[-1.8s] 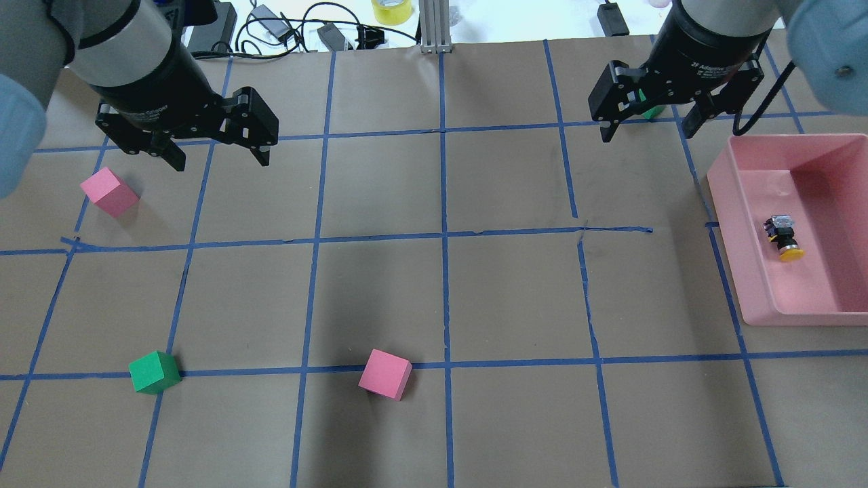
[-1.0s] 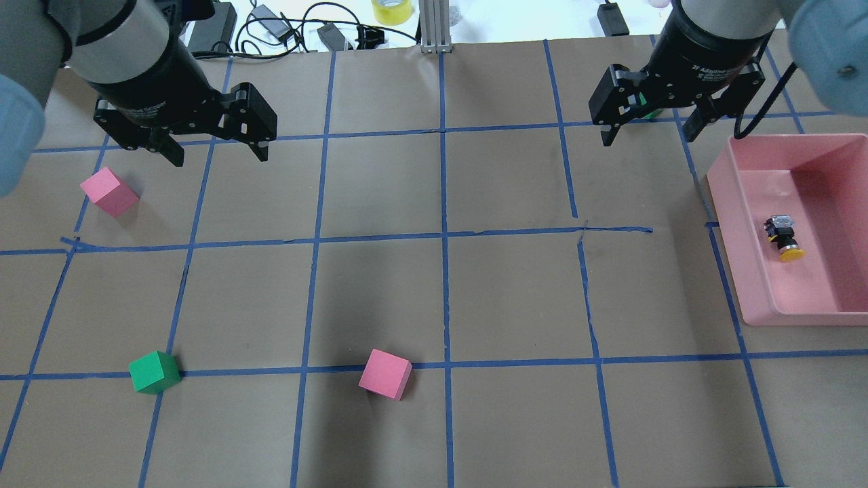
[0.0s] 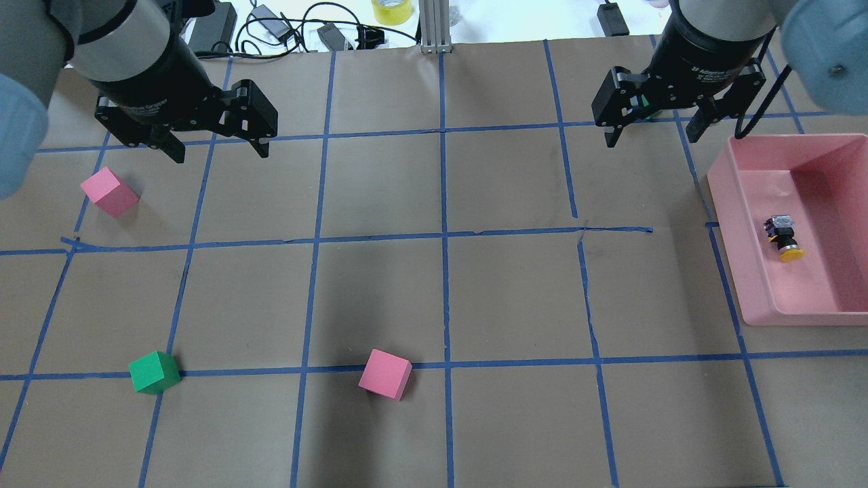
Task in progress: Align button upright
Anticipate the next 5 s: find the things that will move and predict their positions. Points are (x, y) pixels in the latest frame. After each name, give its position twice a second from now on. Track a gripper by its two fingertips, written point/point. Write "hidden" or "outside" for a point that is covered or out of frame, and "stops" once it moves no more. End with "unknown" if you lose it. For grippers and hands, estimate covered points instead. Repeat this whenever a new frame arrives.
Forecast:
yellow-capped black push button: (783, 237) (783, 237) (783, 237) (783, 237) (783, 237) (783, 237) (783, 237) (783, 237) (787, 239) (791, 238) (807, 224)
robot's right gripper: (612, 141)/(688, 135) (652, 137)/(730, 131) (740, 137)/(813, 129) (793, 148)/(859, 142) (797, 174)/(857, 169) (795, 194)/(851, 192) (781, 215)/(835, 213) (776, 223)/(828, 222) (774, 230)/(820, 230) (786, 231)/(808, 231) (799, 219)/(823, 219)

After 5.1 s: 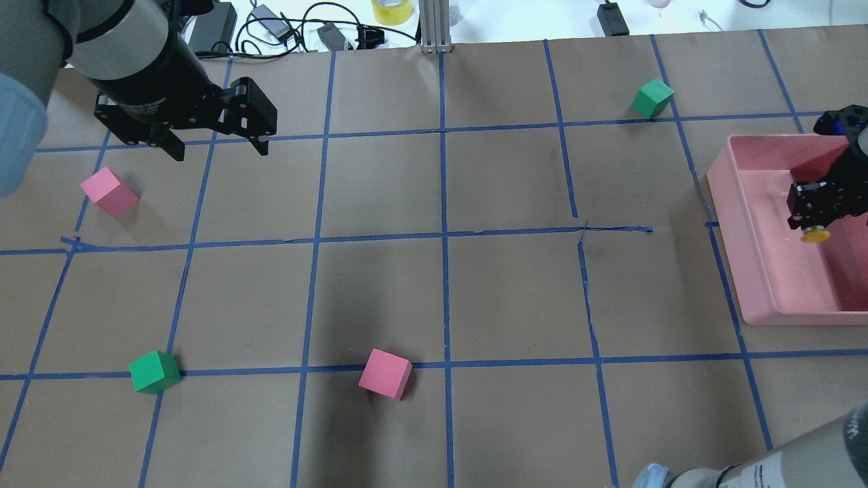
yellow-capped black push button: (810, 221) (813, 200) (727, 177) (589, 173) (483, 187) (438, 194) (428, 202) (445, 196) (438, 199) (427, 203) (422, 203)
robot's right gripper: (802, 216)/(826, 216) (805, 196)/(831, 195) (730, 172)/(756, 166) (572, 176)/(595, 169) (455, 195)/(476, 190) (429, 195)/(447, 190) (417, 203)/(435, 199) (441, 198)/(460, 197) (425, 194)/(445, 194) (418, 206)/(437, 204) (417, 203)/(436, 202)

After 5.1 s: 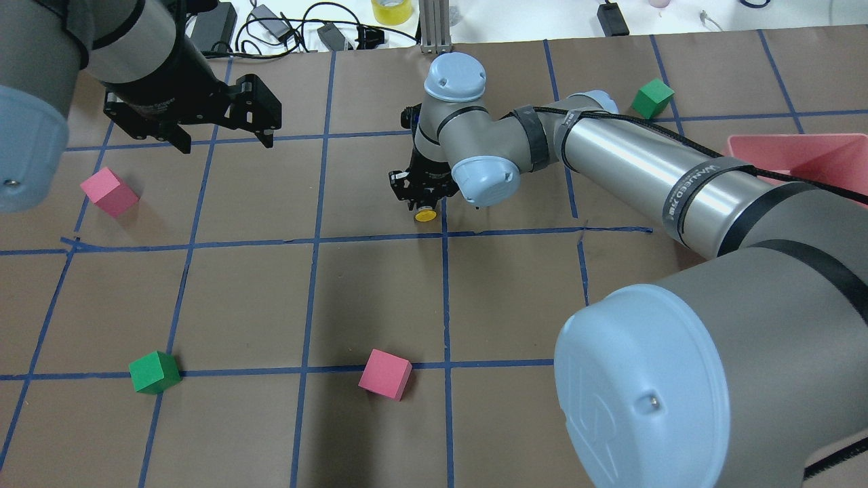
robot's left gripper: (191, 147)/(267, 141) (193, 150)/(268, 144) (213, 150)/(283, 143) (281, 165)/(340, 158) (331, 193)/(382, 183) (376, 195)/(420, 182) (395, 198)/(438, 185) (397, 197)/(442, 186) (396, 200)/(440, 190) (407, 212)/(447, 201) (412, 212)/(439, 205)
robot's right gripper: (417, 203)/(436, 201) (412, 202)/(438, 200) (408, 185)/(455, 180) (470, 166)/(520, 161) (564, 168)/(621, 153) (582, 170)/(642, 152) (575, 157)/(640, 148) (585, 167)/(654, 162) (612, 170)/(687, 161) stops

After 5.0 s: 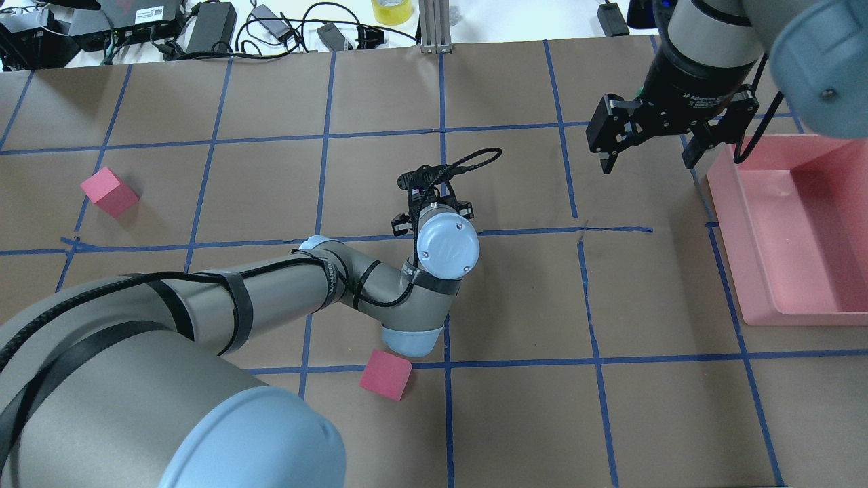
yellow-capped black push button: hidden hidden hidden hidden (419, 201) (445, 213) stops
robot's left gripper: (412, 212)/(440, 205) (413, 210)/(432, 206) (414, 202)/(434, 198) (395, 197)/(415, 191) (411, 206)/(428, 193) (443, 221)/(456, 204) (447, 227)/(459, 210) (427, 226)/(454, 187) (357, 196)/(401, 163) (275, 164)/(342, 160) (250, 161)/(320, 169)

